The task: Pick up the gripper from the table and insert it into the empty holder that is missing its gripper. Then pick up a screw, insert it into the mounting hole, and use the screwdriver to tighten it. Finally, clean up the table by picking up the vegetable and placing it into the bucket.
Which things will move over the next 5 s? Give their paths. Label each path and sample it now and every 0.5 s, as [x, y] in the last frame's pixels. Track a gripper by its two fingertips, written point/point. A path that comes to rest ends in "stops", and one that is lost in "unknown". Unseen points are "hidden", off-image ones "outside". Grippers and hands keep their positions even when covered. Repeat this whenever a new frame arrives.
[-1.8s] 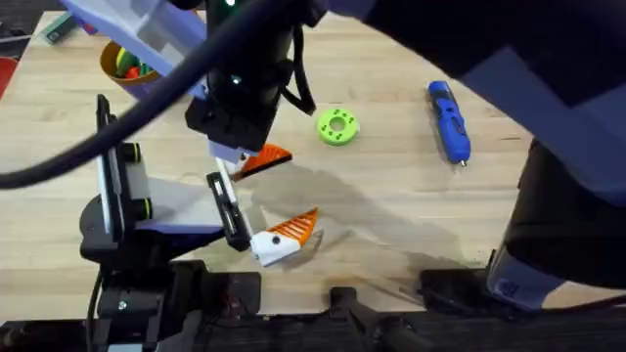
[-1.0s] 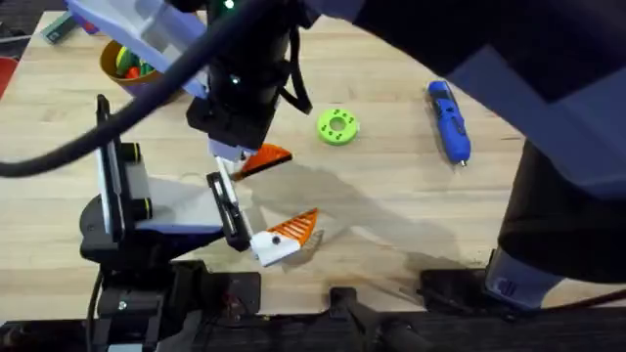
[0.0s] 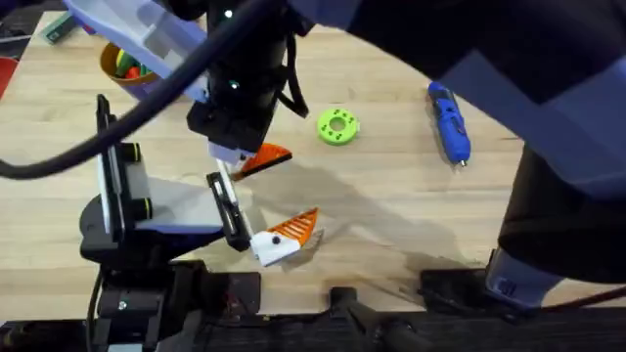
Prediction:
right gripper: [243, 155]/[246, 152] [244, 156]/[246, 153] [241, 165]/[252, 145] [238, 173]/[257, 137] [235, 176]/[261, 130] [248, 143]/[284, 101] [330, 124]/[389, 95] [424, 109]/[490, 111] [449, 102]/[515, 109] [452, 101]/[518, 106] [448, 102]/[511, 105]

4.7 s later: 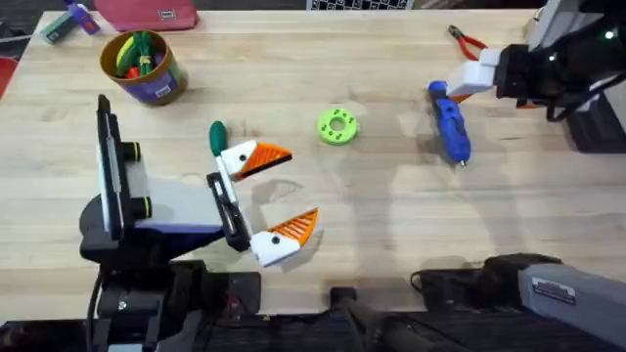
blue electric screwdriver: [450, 123] [450, 123] [450, 123] [450, 123] [450, 123] [450, 123] [448, 122] [450, 102] [464, 35] [410, 11] [364, 9]
small black screw: [243, 157] [246, 166] [250, 175] [253, 184] stops
left gripper: [291, 155]/[318, 208] [295, 163]/[313, 199] [299, 170]/[309, 190] [303, 178]/[304, 181] stops
right gripper: [452, 101]/[518, 106] [445, 103]/[507, 104] [438, 105]/[495, 103] [430, 108]/[483, 102] [423, 113]/[471, 109] [415, 120]/[466, 114] [437, 116]/[459, 114] [438, 93]/[463, 94] [451, 4]/[483, 6] outside outside

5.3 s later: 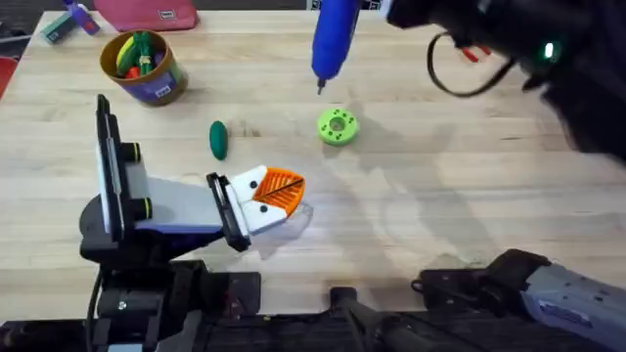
blue electric screwdriver: [338, 10] [309, 27] [270, 57] [242, 77] [213, 93] [206, 98] [201, 102] [198, 103] stops
right gripper: outside [298, 0]/[313, 0] [248, 51]/[266, 16] [229, 105]/[240, 51] [205, 131]/[212, 73] [196, 130]/[202, 76] [192, 132]/[197, 79] [190, 134]/[195, 80] stops

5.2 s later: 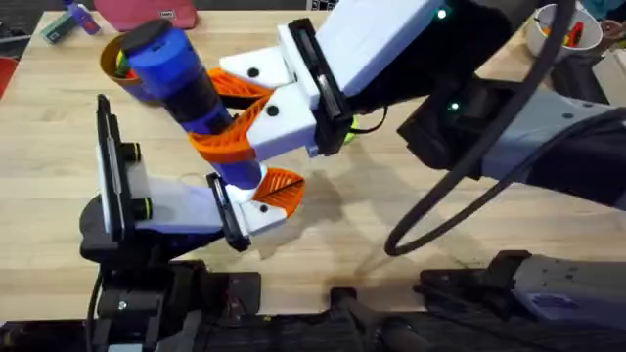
blue electric screwdriver: [196, 106] [192, 102] [186, 92] [190, 97] [195, 102] [188, 101] [181, 101] [181, 95] [204, 68] [214, 65] [216, 72]
right gripper: [188, 136]/[191, 82] [185, 133]/[188, 78] [180, 126]/[183, 67] [183, 128]/[187, 72] [187, 130]/[191, 77] [182, 132]/[185, 77] [177, 134]/[180, 77] [176, 128]/[179, 70] [188, 91]/[196, 36] [196, 78]/[212, 30] [199, 90]/[213, 41]

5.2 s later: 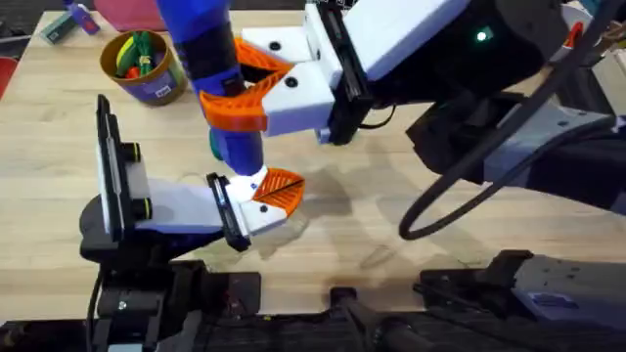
blue electric screwdriver: [216, 74] [217, 81] [214, 87] [210, 92] [208, 97] [209, 99] [209, 101] [208, 101] [201, 67] [218, 32] [309, 55]
right gripper: [200, 94]/[212, 44] [202, 104]/[212, 54] [200, 111]/[209, 61] [198, 118]/[206, 68] [198, 123]/[204, 73] [199, 124]/[204, 74] [200, 125]/[204, 76] [198, 126]/[202, 77] [175, 79]/[185, 46] [176, 30]/[193, 6] [280, 56]/[297, 18]

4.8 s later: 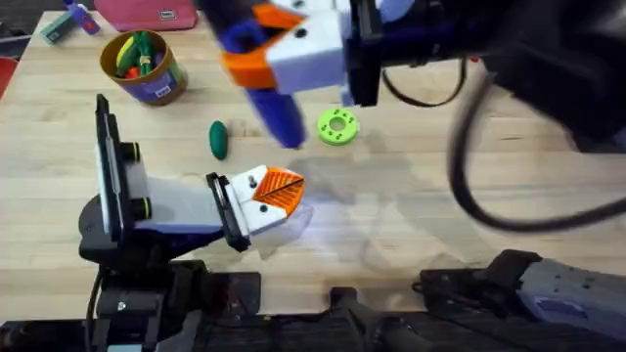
blue electric screwdriver: [254, 57] [390, 53] [401, 75] [412, 98] [421, 115] stops
small black screw: [252, 182] [252, 182] [248, 172] [244, 162] [238, 153] [211, 142] [138, 131] hidden hidden hidden hidden
left gripper: [303, 178]/[304, 181] [303, 178]/[304, 181] [299, 170]/[309, 191] [295, 161]/[314, 200] [289, 152]/[317, 204] [265, 136]/[304, 183] [196, 118]/[261, 151] [163, 102]/[234, 121] [160, 112]/[232, 120] [176, 126]/[231, 131] [192, 140]/[230, 142]
right gripper: [222, 57]/[239, 15] [366, 56]/[384, 23] [378, 79]/[392, 52] [390, 102]/[400, 81] [394, 108]/[407, 86] [377, 52]/[418, 10] [397, 40]/[466, 14] [399, 86]/[472, 72] [392, 122]/[468, 112] stops

